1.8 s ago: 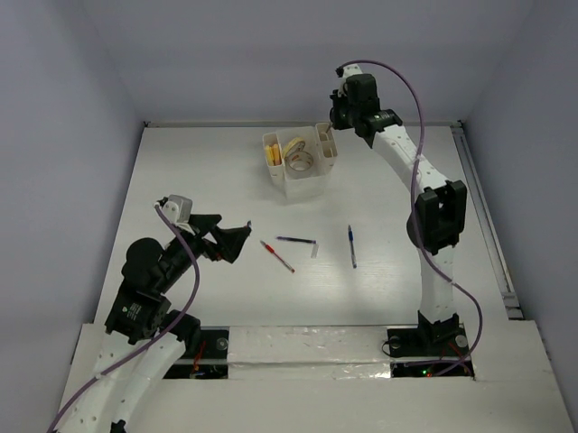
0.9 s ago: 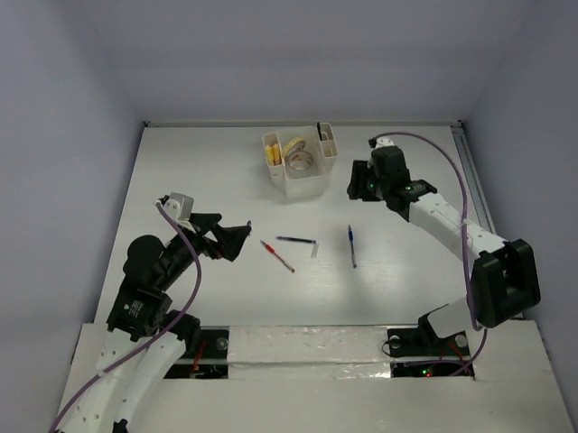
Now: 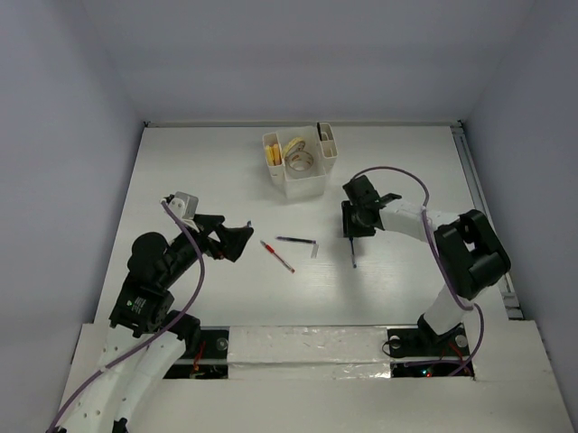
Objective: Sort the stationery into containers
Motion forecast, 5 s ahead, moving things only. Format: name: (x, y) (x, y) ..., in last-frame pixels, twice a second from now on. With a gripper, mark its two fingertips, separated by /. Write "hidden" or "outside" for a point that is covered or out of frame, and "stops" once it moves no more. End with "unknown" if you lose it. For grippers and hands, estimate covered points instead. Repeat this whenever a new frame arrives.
blue pen: (351, 246) (349, 233) (267, 210) (245, 207) (243, 203) (233, 201) (225, 199) stops
robot's left gripper: (224, 216)/(252, 227) (238, 220)/(261, 233) (243, 221)/(265, 234) (250, 224)/(258, 228) (252, 226)/(253, 227) (240, 220)/(242, 220) (235, 218)/(237, 219) stops
robot's right gripper: (347, 235)/(357, 235) (346, 220)/(346, 220) (256, 200)/(256, 200) (243, 196)/(243, 196) (242, 198)/(244, 196) (260, 198)/(268, 194) (256, 217)/(261, 215) (250, 219)/(258, 216) (251, 225)/(258, 222) (247, 226)/(255, 223) (247, 224)/(253, 221)

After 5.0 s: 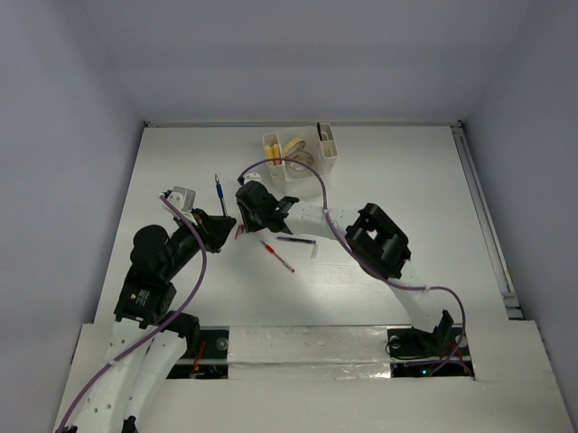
blue pen: (221, 198) (221, 198) (220, 198) (220, 198) (219, 198) (219, 197) (224, 198) (234, 199) (240, 202) stops
blue pen cap: (244, 228) (251, 230) hidden hidden hidden hidden hidden hidden (245, 174) (240, 173) (237, 175)
robot's left gripper: (232, 217)/(234, 218) (232, 217)/(234, 218) (231, 217)/(233, 217) (231, 217)/(233, 217) (231, 217)/(232, 217) (230, 216)/(232, 217) (235, 217)/(236, 218) (247, 222)/(248, 222) stops
robot's right gripper: (247, 224)/(253, 221) (257, 226)/(265, 223) (249, 229)/(261, 226) (244, 224)/(254, 221) (253, 220)/(257, 219) (256, 220)/(258, 219) (258, 207)/(260, 207) (248, 169)/(250, 169) (241, 159)/(243, 158) (235, 160)/(237, 159) (234, 161)/(235, 160)

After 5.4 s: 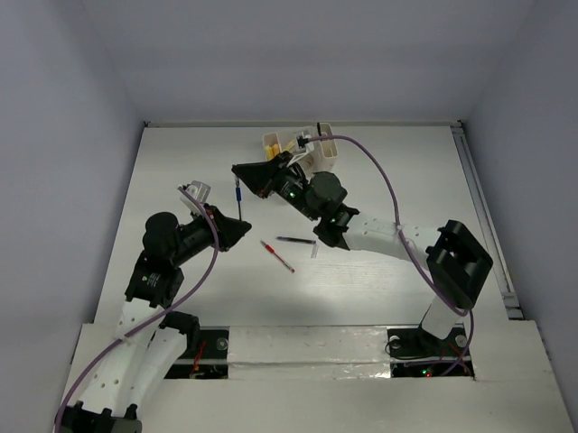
blue pen: (239, 201) (240, 203) (245, 207) (251, 198) (245, 175) (242, 181) (252, 198) (253, 201) (256, 199) (280, 178) (317, 145)
blue pen cap: (237, 178) (238, 183) (247, 187) (257, 178) (247, 154) (245, 161) (256, 179) (258, 182) (260, 179) (267, 171) hidden
robot's left gripper: (248, 222)/(249, 223) (247, 224)/(249, 224) (250, 228)/(251, 228) (255, 230)/(256, 231) (250, 194)/(251, 195) (247, 208)/(249, 209) (254, 223)/(255, 224) (256, 226)/(258, 226) (256, 226)/(258, 227) (243, 218)/(263, 231) (240, 217)/(261, 231)
robot's right gripper: (234, 165)/(236, 165) (234, 175)/(235, 174) (244, 181)/(246, 180) (262, 189)/(264, 188) (244, 272)/(244, 272) (262, 232)/(279, 216) (253, 188)/(269, 169) (247, 192)/(256, 183) (248, 189)/(249, 187) (298, 139)/(301, 139) (335, 100)/(339, 100)

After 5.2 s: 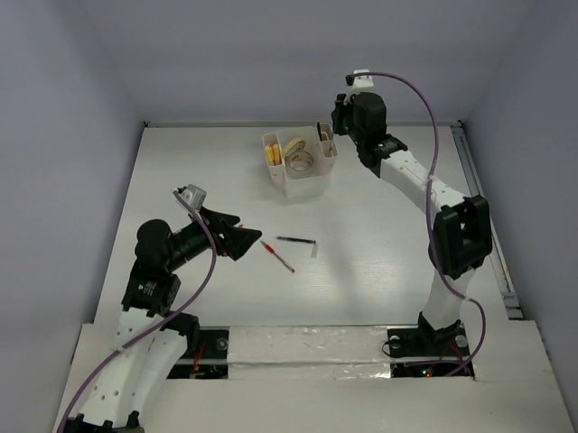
red pen: (277, 256) (277, 256) (277, 256) (277, 256) (277, 256) (276, 255) (271, 250) (255, 232) (240, 213) (237, 211) (224, 207)
robot's left gripper: (240, 217)/(261, 231) (240, 217)/(261, 230) (239, 216)/(260, 229) (225, 215)/(251, 225) (210, 212)/(238, 219) (209, 212)/(238, 218) (216, 212)/(243, 220) (231, 216)/(253, 224) (233, 216)/(248, 220) (243, 219)/(244, 219) (231, 215)/(233, 215)
robot's right gripper: (335, 112)/(339, 111) (331, 126)/(335, 126) (323, 132)/(346, 129) (282, 205)/(286, 203) (272, 254)/(281, 246) (268, 248)/(269, 247) (258, 225)/(258, 225) (238, 194)/(238, 194) (234, 196)/(234, 196) (234, 197)/(234, 197) (245, 198)/(259, 192)

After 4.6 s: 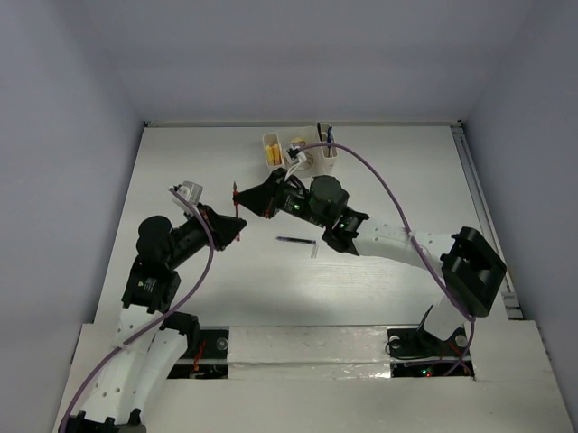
red pen: (237, 211) (222, 207) (219, 207) (219, 207) (219, 207) (219, 207) (219, 207) (220, 208) (234, 211) (238, 211) (239, 211)
red pen cap: hidden (238, 232) (238, 232) (238, 232) hidden hidden hidden hidden (252, 169) (243, 171) (234, 175)
robot's left gripper: (243, 219)/(244, 219) (229, 214)/(231, 214) (226, 214)/(228, 215) (226, 214)/(228, 215) (226, 215)/(228, 215) (226, 215)/(227, 215) (226, 215)/(227, 215) (227, 215)/(228, 215) (241, 218)/(242, 219) (246, 220)/(247, 220) (246, 219)/(247, 220)
robot's right gripper: (233, 198)/(234, 196) (248, 197)/(264, 191) (249, 215)/(262, 212) (236, 228)/(246, 224) (236, 226)/(242, 223) (239, 228)/(244, 226) (241, 228)/(244, 227) (257, 232)/(259, 231) (254, 159)/(255, 159) (241, 148)/(242, 148) (234, 161)/(235, 161)

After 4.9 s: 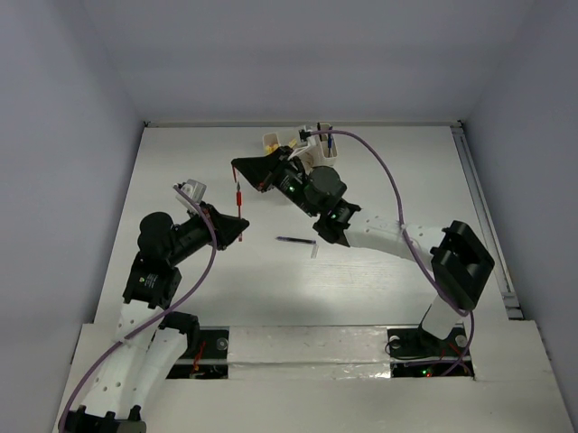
red pen cap: (234, 173) (236, 180) (235, 181) (233, 182) (236, 183) (237, 181) (238, 180) (238, 181) (239, 182) (244, 184) (247, 188)
robot's right gripper: (234, 159)/(235, 158) (236, 167)/(237, 167) (236, 166)/(237, 166) (235, 169)/(236, 169) (237, 168)/(238, 167) (239, 165)/(240, 165) (239, 165)/(240, 165) (239, 165)/(240, 165) (241, 168)/(242, 167) (245, 173)/(246, 173) (250, 180)/(251, 179)

